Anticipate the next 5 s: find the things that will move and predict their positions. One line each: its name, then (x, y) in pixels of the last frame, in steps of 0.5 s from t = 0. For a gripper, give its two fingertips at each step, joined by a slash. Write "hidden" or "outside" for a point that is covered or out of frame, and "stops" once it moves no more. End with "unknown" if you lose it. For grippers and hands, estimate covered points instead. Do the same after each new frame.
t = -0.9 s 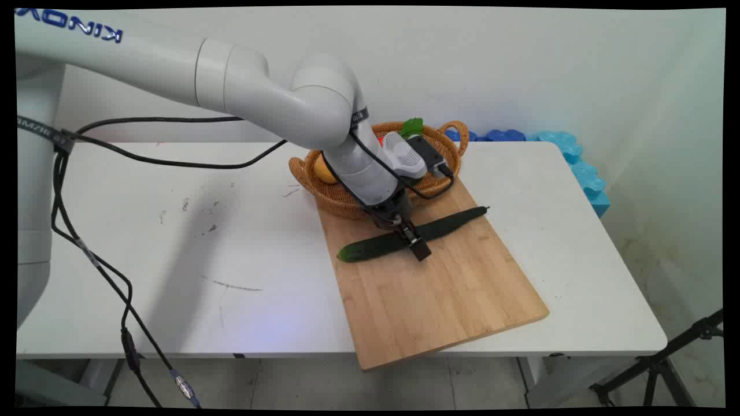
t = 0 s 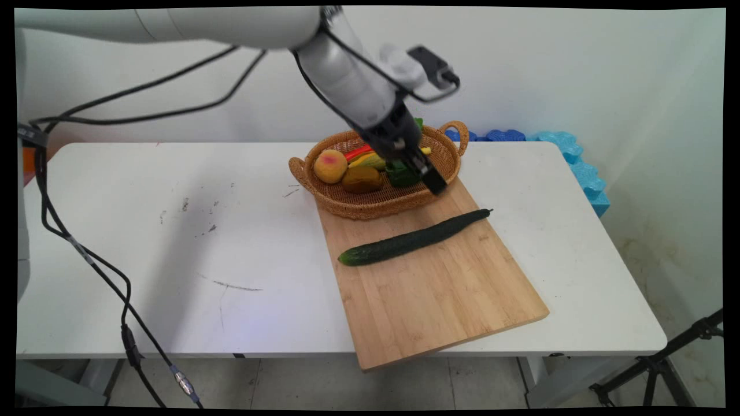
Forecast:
brown kiwi fruit: (363, 179) (363, 179) (363, 179) (363, 179) (363, 179) (363, 179) (366, 176) (378, 163) (389, 150) (407, 147) (436, 184)
black robot gripper: (439, 191)/(420, 162) (403, 157)/(389, 132) (371, 157)/(361, 131) (367, 173)/(358, 146) (371, 184)/(362, 158) (373, 188)/(364, 163) (379, 186)/(370, 164) (395, 168)/(384, 150) (410, 150)/(399, 135) (433, 142)/(419, 130) (465, 180)/(447, 168)

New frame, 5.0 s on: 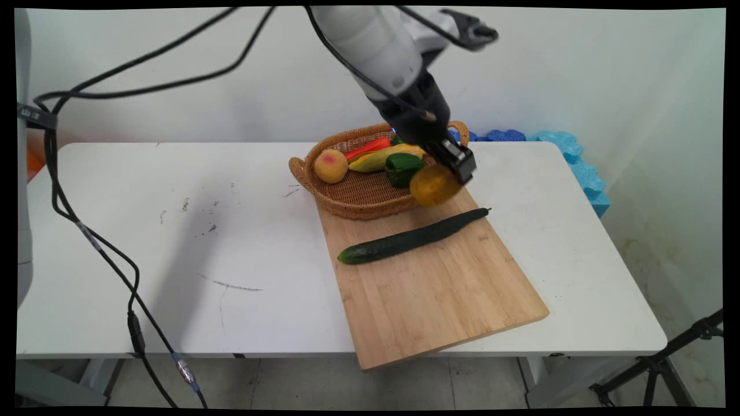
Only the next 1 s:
brown kiwi fruit: (436, 184) (449, 227) (453, 250)
black robot gripper: (465, 180)/(447, 168) (478, 225)/(459, 211) (481, 250)/(463, 236)

